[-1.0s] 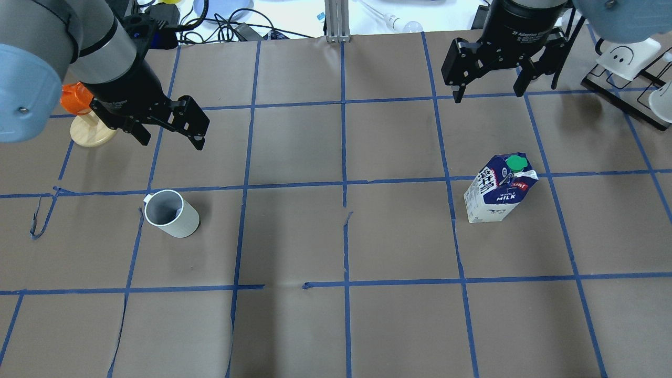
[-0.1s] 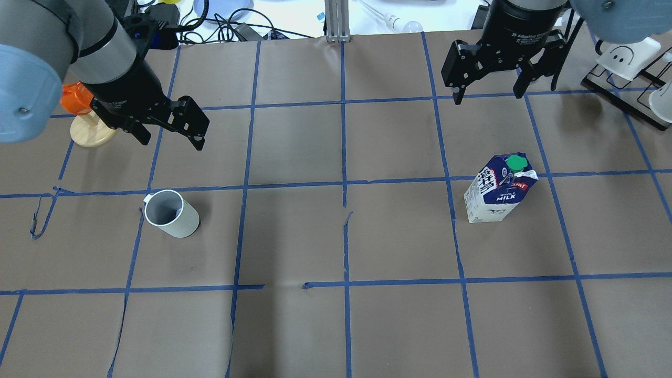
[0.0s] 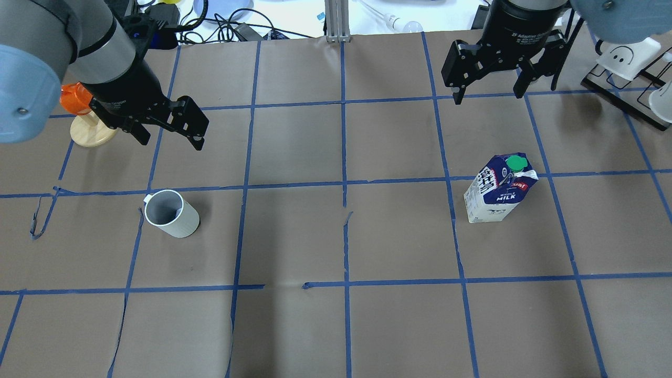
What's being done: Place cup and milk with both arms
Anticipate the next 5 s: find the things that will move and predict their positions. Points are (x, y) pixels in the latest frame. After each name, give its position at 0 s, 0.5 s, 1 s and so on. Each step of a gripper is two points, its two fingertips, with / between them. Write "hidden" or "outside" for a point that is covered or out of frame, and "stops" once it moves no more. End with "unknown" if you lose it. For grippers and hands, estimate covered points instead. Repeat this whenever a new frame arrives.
white mug: (172, 213) (172, 213) (172, 213) (172, 213) (172, 213) (172, 213) (172, 213) (172, 213) (173, 203) (185, 164) (212, 130)
blue and white milk carton: (499, 189) (499, 189) (499, 189) (499, 189) (499, 189) (499, 189) (499, 189) (499, 189) (503, 187) (500, 177) (489, 165)
robot's left gripper: (150, 141)/(200, 145) (150, 142)/(199, 146) (149, 142)/(199, 146) (143, 139)/(193, 142) (81, 151)/(131, 146) (99, 194)/(143, 182) (119, 212)/(160, 199) (132, 218)/(170, 204) (156, 210)/(165, 206) (163, 160)/(164, 159) (214, 123)/(216, 122)
robot's right gripper: (458, 100)/(513, 95) (458, 100)/(514, 95) (459, 101)/(514, 96) (458, 101)/(514, 96) (462, 102)/(517, 96) (489, 122)/(540, 116) (496, 152)/(542, 149) (491, 175)/(528, 173) (500, 177)/(518, 176) (503, 159)/(520, 158) (473, 149)/(490, 148)

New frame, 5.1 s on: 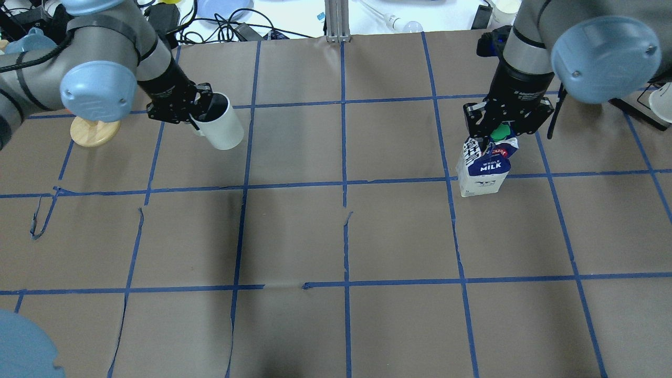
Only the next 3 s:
white mug: (218, 122) (280, 120) (335, 138) (339, 145) stops
blue and white milk carton: (486, 162) (455, 160) (424, 132) (408, 126) (400, 125) (391, 129) (382, 133)
robot's left gripper: (230, 120)/(232, 119) (288, 128)/(290, 128) (319, 140)/(321, 140) (323, 147)/(327, 146) (299, 140)/(332, 132) (261, 129)/(299, 117) (228, 111)/(268, 98)
robot's right gripper: (464, 151)/(481, 150) (440, 146)/(457, 146) (416, 118)/(433, 119) (402, 109)/(417, 109) (392, 111)/(407, 112) (375, 118)/(390, 119) (370, 117)/(397, 117)

